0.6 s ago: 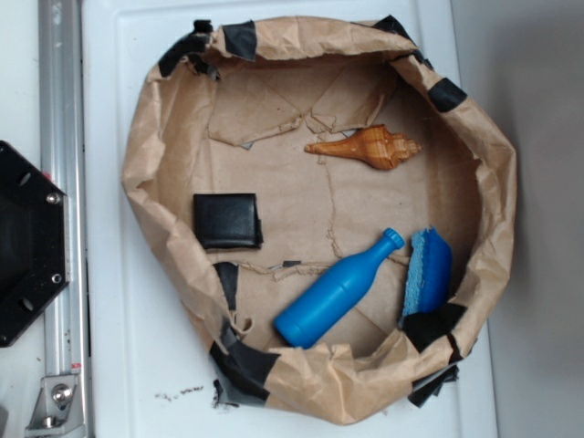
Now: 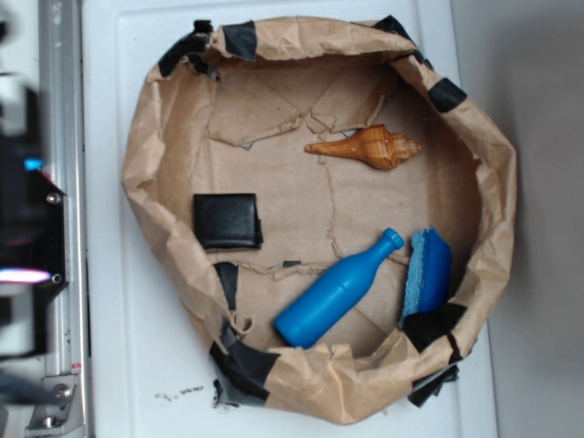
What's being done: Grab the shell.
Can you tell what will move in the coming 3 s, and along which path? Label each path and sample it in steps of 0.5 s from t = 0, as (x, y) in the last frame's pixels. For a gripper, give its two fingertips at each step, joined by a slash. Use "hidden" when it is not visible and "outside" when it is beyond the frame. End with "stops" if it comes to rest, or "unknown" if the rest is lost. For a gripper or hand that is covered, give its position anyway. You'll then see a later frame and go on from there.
orange spiral seashell: (369, 148) (369, 148) (369, 148) (369, 148) (373, 153) (381, 164) hidden
black robot gripper: outside outside (308, 118)/(294, 188) (358, 115)/(345, 183) (390, 123)/(379, 183) (387, 144)/(378, 188) (367, 151)/(358, 195)

